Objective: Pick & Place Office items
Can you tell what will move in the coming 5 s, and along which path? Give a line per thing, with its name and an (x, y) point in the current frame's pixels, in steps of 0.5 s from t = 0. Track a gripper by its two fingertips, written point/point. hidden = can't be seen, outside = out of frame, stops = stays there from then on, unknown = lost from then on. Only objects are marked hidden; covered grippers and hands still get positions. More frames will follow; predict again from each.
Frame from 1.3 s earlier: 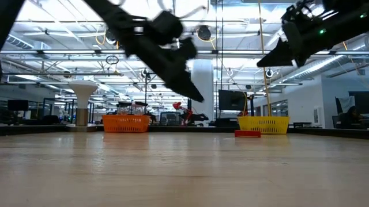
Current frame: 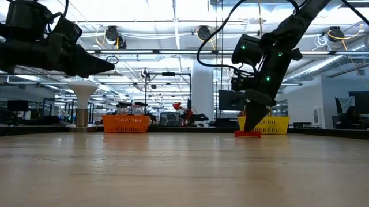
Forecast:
red rectangular block: (247, 134) (247, 134) (248, 130) (252, 121) (254, 111) hidden hidden hidden hidden hidden hidden
robot's left gripper: (115, 66)/(115, 65) (106, 60)/(105, 59) (96, 55)/(96, 54) stops
robot's right gripper: (245, 131)/(249, 130) (248, 136)/(251, 135) (249, 138)/(252, 138) (245, 106)/(252, 108) (248, 112)/(256, 114) (247, 119)/(257, 121) (254, 106)/(259, 107) (275, 82)/(275, 82) (279, 71)/(279, 71) (284, 66)/(284, 66) (284, 65)/(284, 65)

